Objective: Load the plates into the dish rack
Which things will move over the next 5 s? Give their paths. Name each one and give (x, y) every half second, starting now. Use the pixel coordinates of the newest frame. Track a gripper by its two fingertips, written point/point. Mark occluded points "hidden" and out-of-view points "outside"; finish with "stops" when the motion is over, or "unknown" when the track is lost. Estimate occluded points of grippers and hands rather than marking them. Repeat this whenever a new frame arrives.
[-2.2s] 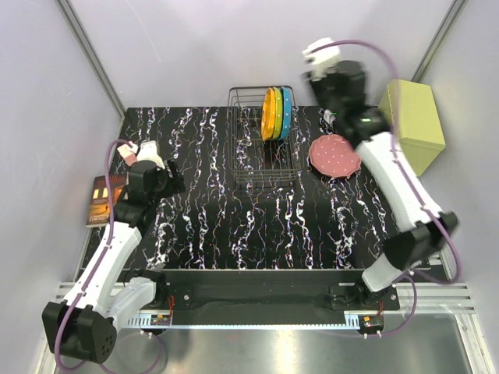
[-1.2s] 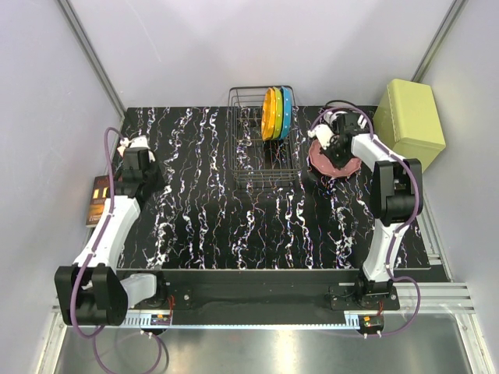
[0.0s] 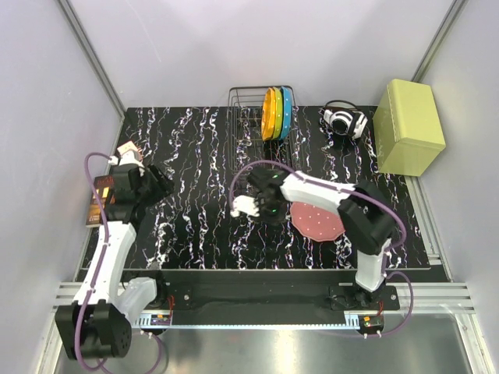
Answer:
pink polka-dot plate: (320, 214) (320, 214) (320, 214) (320, 214) (320, 214) (318, 213) (318, 214) (316, 222) (314, 226) (314, 231) (314, 231)
robot's left gripper: (159, 192)/(174, 184) (182, 215)/(197, 207) (228, 220)/(240, 218) (276, 224)/(276, 225) (290, 224)/(290, 224) (291, 224)/(291, 224) (289, 224)/(290, 225) (278, 225)/(288, 232) (285, 224)/(294, 229) (286, 227)/(286, 227) (287, 224)/(287, 224)
robot's right gripper: (275, 226)/(275, 226) (278, 191)/(287, 179) (337, 191)/(347, 190) (344, 207)/(354, 206) (339, 212)/(347, 213) (336, 212)/(340, 212) (337, 211)/(339, 210) (335, 214)/(336, 214) (334, 219)/(336, 219) (333, 224)/(336, 225) (332, 227)/(336, 229)

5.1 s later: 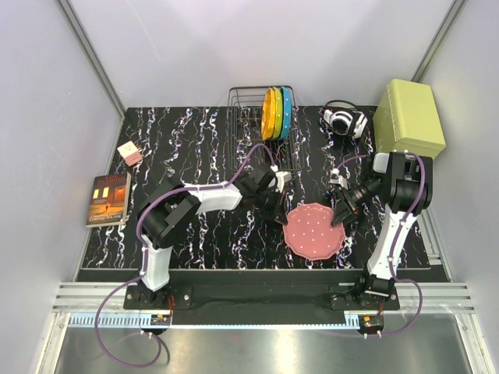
pink polka-dot plate: (314, 231) (318, 228) (319, 222) (324, 191) (299, 138) (281, 93) hidden hidden (255, 100) (258, 98) (257, 105)
robot's left gripper: (287, 223)/(287, 223) (293, 219)/(293, 219) (287, 210)/(291, 212) (242, 153)/(255, 160) (203, 156)/(220, 161) (182, 157)/(199, 158) (177, 164)/(194, 164) (172, 173)/(191, 172) (168, 178)/(193, 176) stops
robot's right gripper: (331, 225)/(335, 228) (329, 221)/(331, 223) (329, 217)/(330, 217) (344, 179)/(347, 176) (331, 117)/(337, 114) (289, 87)/(297, 84) (255, 82)/(262, 80) (255, 86)/(262, 86) (257, 95)/(263, 94) (259, 95)/(265, 94) (259, 99)/(264, 98)

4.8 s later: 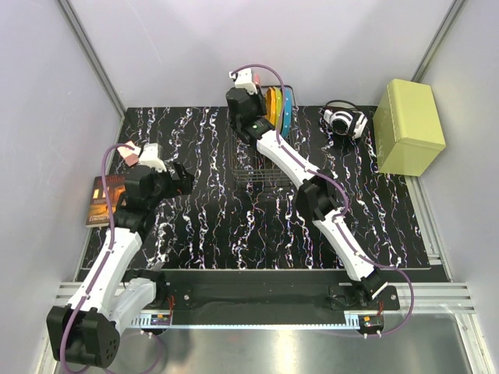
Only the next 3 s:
pink polka-dot plate: (258, 102) (256, 110) (254, 114) hidden hidden (263, 114) (263, 114)
robot's left gripper: (168, 179)/(193, 177) (170, 181)/(195, 178) (171, 182)/(195, 179) (173, 179)/(197, 177) (171, 168)/(195, 165) (155, 139)/(183, 139) (149, 129)/(179, 131)
robot's right gripper: (259, 98)/(265, 98) (257, 105)/(263, 104) (256, 110)/(261, 109) (253, 111)/(273, 107) (257, 84)/(283, 82) (333, 78)/(363, 84) (357, 120)/(387, 126)

